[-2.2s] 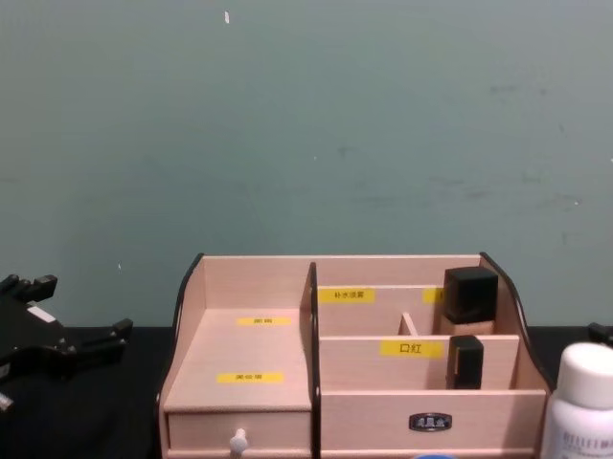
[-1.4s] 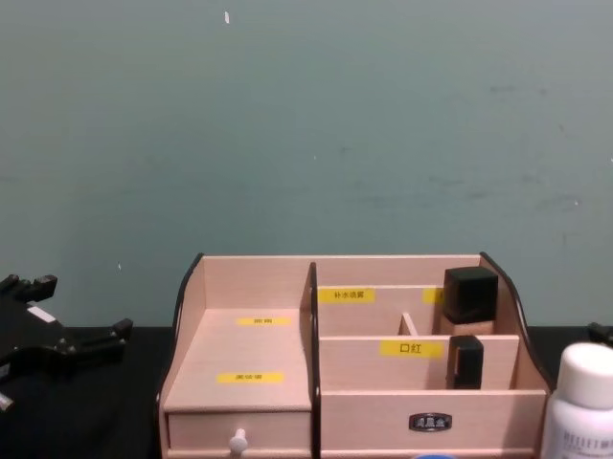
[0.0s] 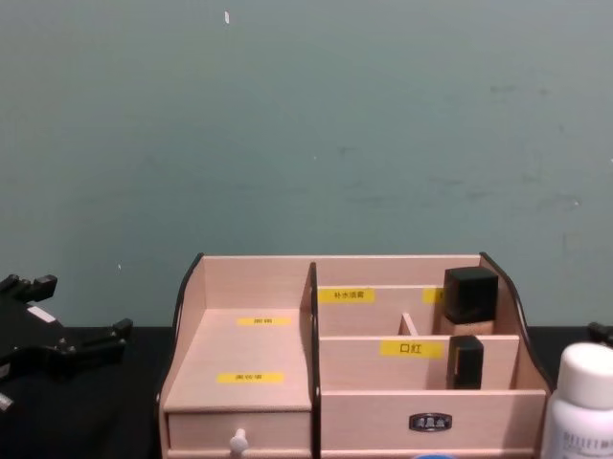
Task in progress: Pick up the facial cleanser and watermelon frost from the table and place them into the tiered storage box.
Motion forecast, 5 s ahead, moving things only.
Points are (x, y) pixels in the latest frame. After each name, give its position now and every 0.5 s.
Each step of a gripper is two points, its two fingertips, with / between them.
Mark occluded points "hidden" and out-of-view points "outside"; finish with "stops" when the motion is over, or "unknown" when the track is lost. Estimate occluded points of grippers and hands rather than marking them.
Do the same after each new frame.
robot's right gripper: (599, 333)/outside outside outside outside outside outside (602, 445)/outside (572, 447)/outside (548, 445)/outside (552, 443)/(611, 404) (562, 435)/(602, 409)

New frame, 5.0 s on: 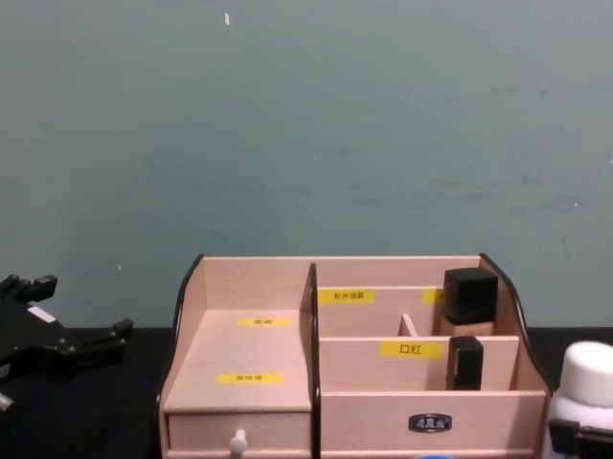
white spray bottle: (579, 447) (552, 394) (525, 341) (460, 249) (411, 226) (394, 224) (388, 239) (381, 255) (377, 270) (376, 284) (374, 298)
robot's right gripper: (562, 435)/(602, 409) (557, 422)/(596, 399) (502, 310)/(542, 286) (433, 222)/(474, 202) (388, 200)/(428, 183) (372, 198)/(411, 183) (363, 211)/(401, 196) (359, 227)/(396, 212) (356, 250)/(392, 235) (354, 273)/(390, 258) (354, 288)/(389, 273)

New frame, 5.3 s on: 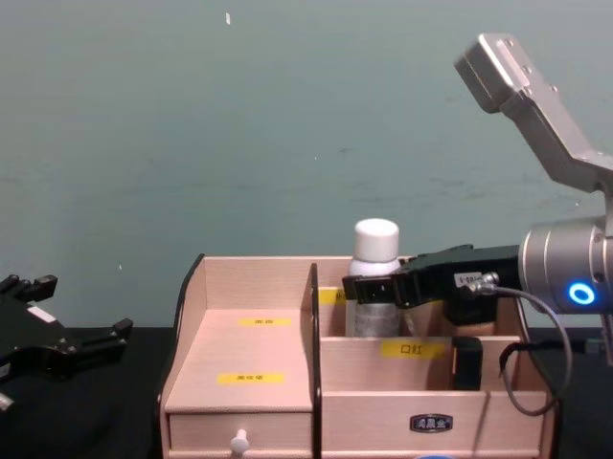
robot's right gripper: (354, 289)/(390, 273) (348, 262)/(408, 236) (357, 220)/(421, 194) (395, 234)/(465, 203) (454, 361)/(530, 313) outside/(571, 439) outside outside outside outside outside

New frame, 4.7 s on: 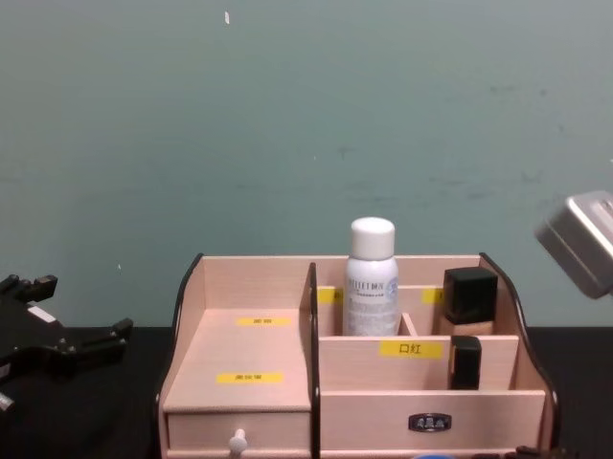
clear cream jar with blue lid: (435, 457) (435, 457) (431, 457) (425, 457) (408, 455) (351, 411) (291, 345) (277, 330) (265, 319) (264, 330) (266, 339)
robot's right gripper: outside outside outside outside outside (341, 408)/(393, 372) (256, 317)/(312, 289) (244, 299)/(297, 277) (246, 302)/(298, 281) (243, 313)/(294, 292) (236, 317)/(303, 288)

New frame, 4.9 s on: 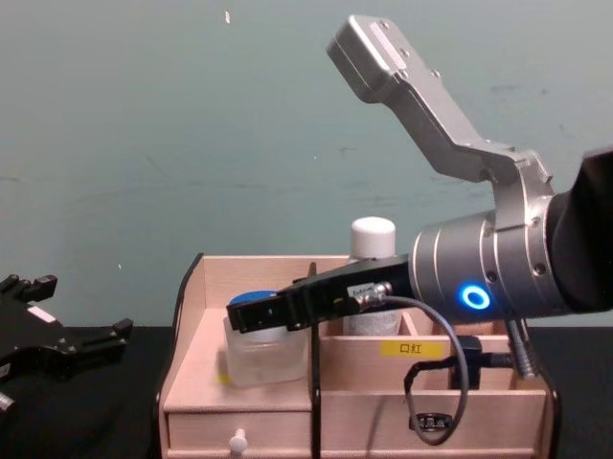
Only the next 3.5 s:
robot's right gripper: (239, 316)/(299, 290) (237, 302)/(310, 272) (271, 215)/(349, 178) (442, 129)/(533, 98) (589, 191)/outside (598, 286)/outside (596, 280)/outside (595, 278)/outside

